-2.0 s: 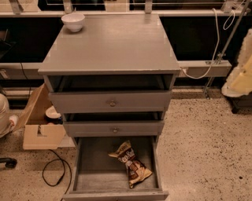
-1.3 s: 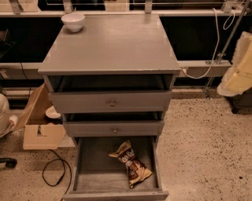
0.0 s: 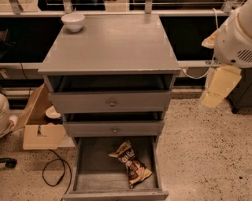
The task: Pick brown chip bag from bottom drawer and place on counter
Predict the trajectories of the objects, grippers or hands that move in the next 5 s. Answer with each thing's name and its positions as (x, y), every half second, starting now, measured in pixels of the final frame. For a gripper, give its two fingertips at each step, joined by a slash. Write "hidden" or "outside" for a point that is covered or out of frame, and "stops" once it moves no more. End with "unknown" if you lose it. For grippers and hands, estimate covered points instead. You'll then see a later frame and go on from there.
gripper with yellow fingers: (204, 108)/(203, 44) (202, 116)/(201, 58) (200, 122)/(203, 69) (190, 132)/(200, 88) (179, 138)/(196, 103) (170, 138)/(190, 105) (169, 139)/(190, 107) (160, 143)/(180, 114) (149, 147)/(169, 120) (142, 152)/(161, 125) (139, 154)/(159, 128)

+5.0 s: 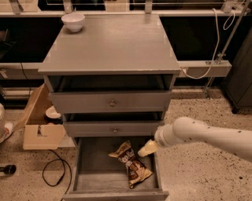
brown chip bag: (132, 163) (132, 163) (132, 163) (132, 163) (132, 163) (132, 163) (132, 163) (131, 164) (129, 164) (129, 161) (130, 158)
gripper with yellow fingers: (139, 154)/(159, 128) (138, 158)/(157, 133) (136, 161)/(156, 139) (133, 164)/(152, 143) (130, 165)/(148, 146) (126, 168)/(145, 150) (123, 171)/(142, 153) (123, 171)/(138, 156) (125, 168)/(133, 161) (127, 165)/(134, 158) (130, 162)/(136, 155)

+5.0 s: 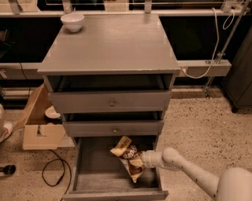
brown chip bag: (130, 158) (130, 158) (130, 157) (129, 154) (130, 146) (132, 140) (132, 136) (137, 118) (144, 94) (146, 88) (152, 72)
gripper with yellow fingers: (130, 162)/(136, 155) (131, 162)/(137, 155) (130, 162)/(136, 154) (130, 159)/(136, 151) (132, 154)/(137, 144) (133, 148)/(138, 138) (133, 144)/(138, 134) (141, 126)/(146, 114) (150, 104)/(154, 90) (152, 98)/(156, 84) (158, 82)/(162, 66)

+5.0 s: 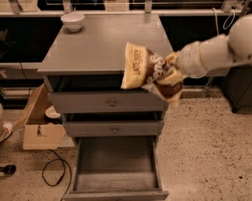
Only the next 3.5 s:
brown chip bag: (152, 72) (161, 43) (160, 26) (153, 18) (145, 20) (140, 22) (141, 21) (141, 29)
gripper with yellow fingers: (158, 82)/(162, 66) (165, 52)/(170, 35) (162, 34)/(168, 18) (154, 26)/(161, 10) (146, 27)/(153, 12) (141, 29)/(149, 14) (141, 28)/(149, 13) (141, 30)/(151, 9)

